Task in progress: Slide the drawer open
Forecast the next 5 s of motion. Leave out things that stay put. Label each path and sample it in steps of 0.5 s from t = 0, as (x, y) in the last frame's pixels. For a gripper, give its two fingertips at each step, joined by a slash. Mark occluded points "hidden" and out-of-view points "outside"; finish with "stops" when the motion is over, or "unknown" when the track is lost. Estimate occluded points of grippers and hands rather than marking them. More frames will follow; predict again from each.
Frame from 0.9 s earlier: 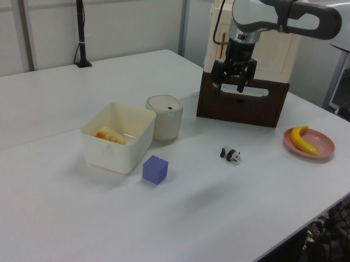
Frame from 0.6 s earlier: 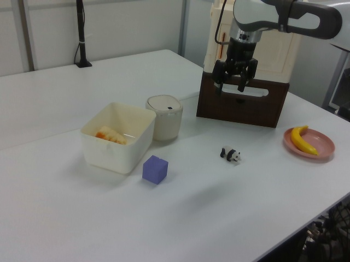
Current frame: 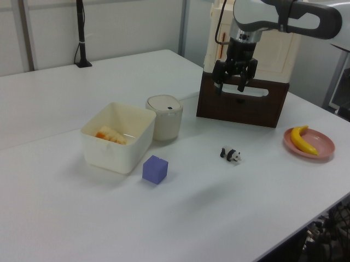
gripper: (240, 90)/(219, 94) (239, 93)/(218, 97) (235, 113)/(217, 120) (230, 120)/(213, 127) (231, 104)/(219, 112) (240, 92)/(234, 103) (241, 89)/(235, 99) (234, 94)/(230, 103) (232, 102)/(230, 111) (230, 91)/(226, 99) (223, 92)/(203, 96)

